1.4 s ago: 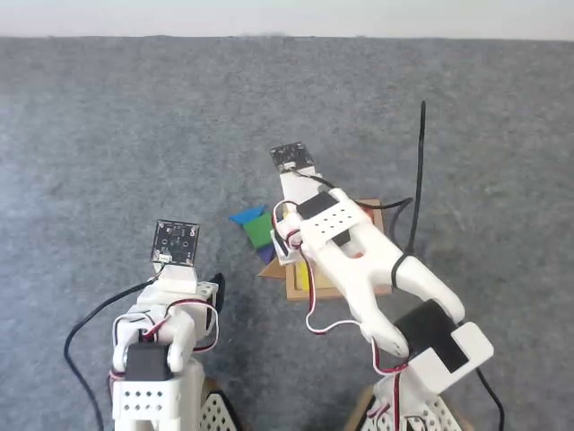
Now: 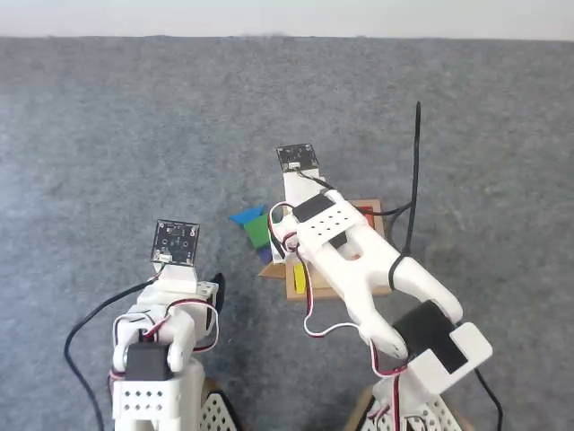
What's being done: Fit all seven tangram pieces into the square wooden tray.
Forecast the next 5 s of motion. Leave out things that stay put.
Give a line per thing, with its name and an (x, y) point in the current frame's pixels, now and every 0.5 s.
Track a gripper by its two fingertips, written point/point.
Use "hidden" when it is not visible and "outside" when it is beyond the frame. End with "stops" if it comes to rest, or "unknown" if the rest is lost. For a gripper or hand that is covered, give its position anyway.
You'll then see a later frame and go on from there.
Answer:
left gripper: (185, 271)/(220, 275) (185, 271)/(220, 275) (185, 271)/(220, 275) (185, 271)/(220, 275) (185, 271)/(220, 275) (185, 271)/(220, 275) (187, 271)/(223, 275) (200, 270)/(235, 277) (201, 250)/(226, 257) (219, 251)/(239, 264) (252, 254)/(272, 274)
right gripper: (300, 252)/(317, 249) (313, 252)/(328, 249) (325, 252)/(340, 249) (327, 249)/(341, 245) (316, 230)/(330, 226) (391, 229)/(406, 229) (447, 272)/(460, 275) (479, 300)/(493, 305) (479, 304)/(492, 308) stops

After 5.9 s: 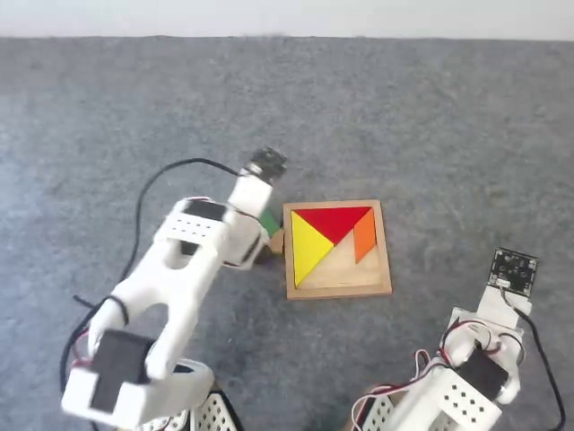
tan small triangle: (276, 242) (275, 243) (276, 241) (274, 231) (263, 233) hidden hidden hidden hidden (332, 192) (332, 192)
green square: (262, 224) (261, 224) hidden (235, 210) (237, 208) hidden (233, 204) hidden hidden (233, 204) hidden
blue small triangle: hidden (248, 215) hidden (251, 201) (252, 199) hidden hidden hidden hidden (252, 198) hidden
purple medium triangle: hidden (265, 246) hidden (236, 223) (235, 224) hidden hidden hidden hidden hidden hidden
left gripper: (248, 244)/(265, 257) (231, 229)/(253, 238) (243, 232)/(262, 242) (203, 227)/(218, 233) (208, 197)/(226, 201) (242, 215)/(265, 231) (253, 228)/(275, 247) (258, 233)/(274, 246) (264, 223)/(274, 233) (283, 225)/(289, 238) (296, 187)/(314, 203)

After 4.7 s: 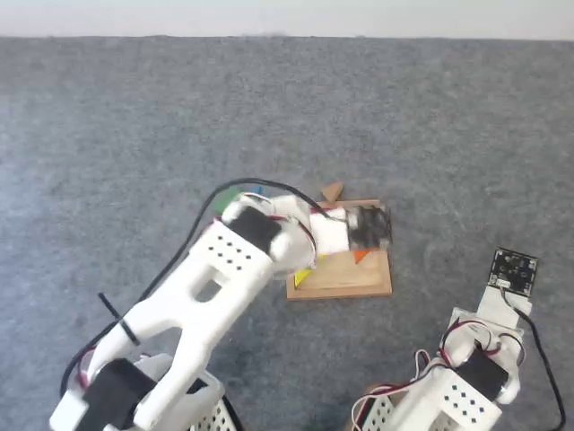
tan small triangle: (332, 192) (332, 192) hidden hidden hidden hidden hidden hidden hidden hidden (321, 226)
left gripper: (295, 231)/(298, 246) (302, 186)/(324, 198) (313, 185)/(338, 192) (315, 187)/(334, 194) (321, 186)/(335, 193) (297, 182)/(309, 188) (296, 165)/(309, 171) (305, 198)/(317, 205) (314, 231)/(326, 239) (317, 239)/(329, 249) (303, 214)/(322, 224)

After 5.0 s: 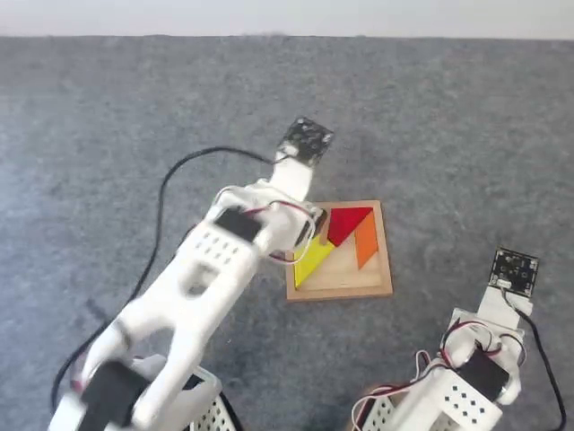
tan small triangle: (321, 226) (331, 228) (341, 230) (343, 230) (343, 230) (343, 230) (344, 234) (349, 253) stops
left gripper: (303, 214)/(322, 224) (310, 219)/(328, 228) (318, 223)/(333, 233) (317, 233)/(329, 240) (326, 249)/(338, 258) (326, 233)/(338, 241) (325, 218)/(337, 226) (326, 245)/(338, 254) (229, 188)/(250, 192) (215, 185)/(238, 194) (223, 190)/(249, 208)

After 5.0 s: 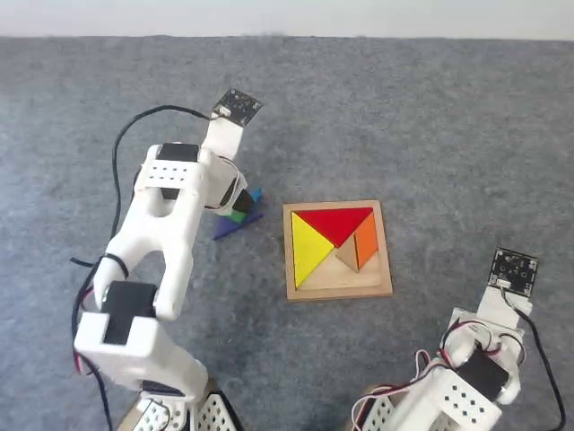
green square: (236, 206) hidden hidden hidden (347, 263) (343, 261) (335, 259) (327, 256) (331, 256) (341, 263) (340, 267)
left gripper: (223, 190)/(249, 208) (226, 198)/(251, 217) (225, 192)/(247, 208) (270, 221)/(292, 241) (316, 250)/(338, 273) (330, 258)/(352, 282) (323, 252)/(344, 274) (316, 246)/(337, 266) (311, 242)/(328, 256) (310, 254)/(322, 264) (324, 236)/(341, 246)

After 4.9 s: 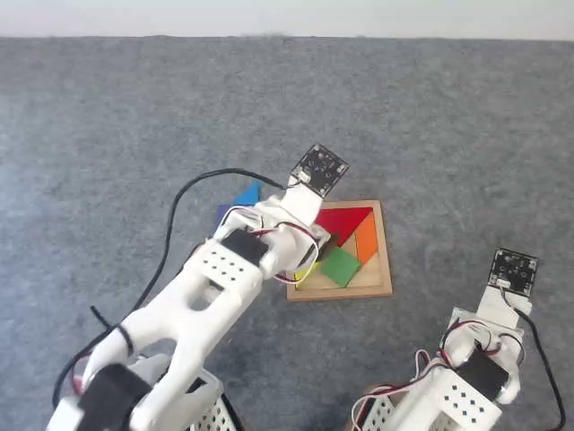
green square: (340, 267) (340, 267) hidden hidden hidden (330, 273) (330, 273) (332, 273) (341, 272) stops
left gripper: (321, 231)/(336, 240) (337, 256)/(359, 273) (343, 246)/(364, 262) (335, 247)/(354, 261) (327, 248)/(343, 260) (318, 249)/(333, 260) (296, 264)/(309, 273) (302, 276)/(314, 286) (314, 275)/(325, 285) (322, 263)/(334, 273) (336, 258)/(348, 268)

